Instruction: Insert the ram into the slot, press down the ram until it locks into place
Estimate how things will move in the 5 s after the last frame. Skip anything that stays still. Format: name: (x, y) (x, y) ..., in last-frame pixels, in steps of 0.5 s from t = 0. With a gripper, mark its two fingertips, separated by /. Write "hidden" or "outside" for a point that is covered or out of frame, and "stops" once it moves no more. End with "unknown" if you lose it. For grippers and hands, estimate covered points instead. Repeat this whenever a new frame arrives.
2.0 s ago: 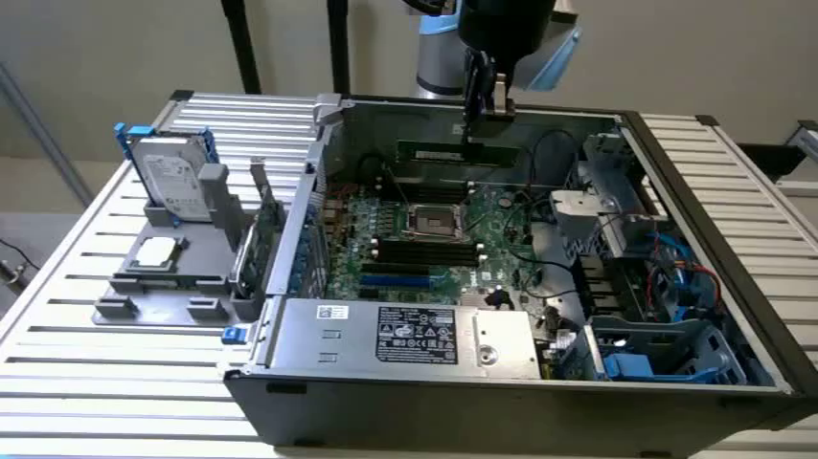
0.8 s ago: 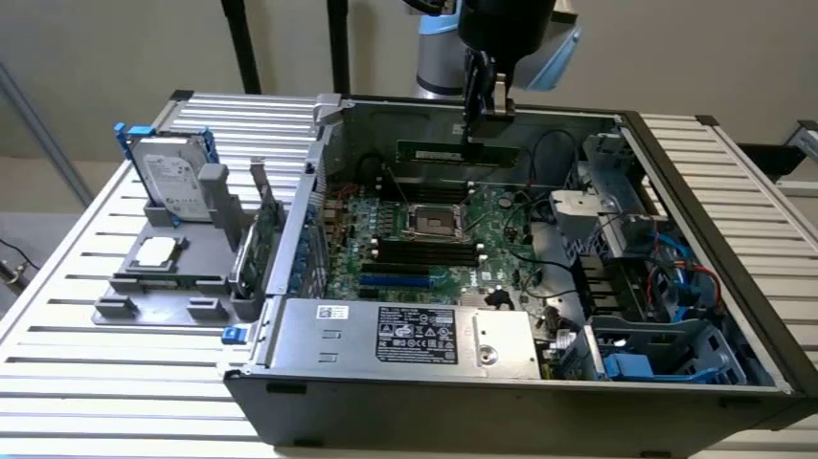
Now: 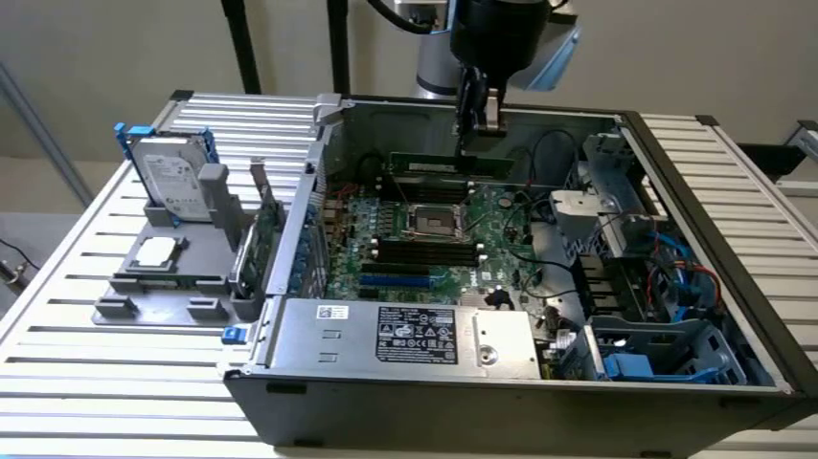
green RAM stick: (451, 166) (446, 175) (443, 184) (441, 191) (438, 199) (436, 206) (434, 213) (433, 219) (432, 225) (432, 229) (431, 232)
gripper: (466, 155)/(467, 157) (462, 165)/(462, 167) (458, 175)/(459, 176) (454, 184)/(455, 185) (451, 190)/(451, 192) (450, 196)/(450, 198) (448, 202)/(448, 204) (447, 208)/(447, 210) (446, 213)/(446, 215) (444, 219)/(445, 221) (443, 225)/(443, 227)

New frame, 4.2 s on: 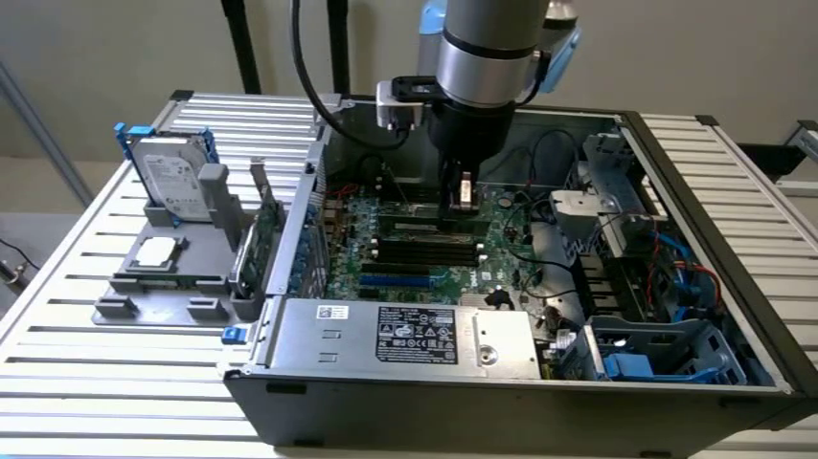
green RAM stick: (432, 227) (431, 230) (430, 234) (430, 237) (429, 240) stops
gripper: (445, 216)/(445, 217) (444, 222)/(444, 223) (443, 227)/(443, 228) (441, 231)/(442, 232) (440, 233)/(440, 235) (438, 236)/(439, 238) stops

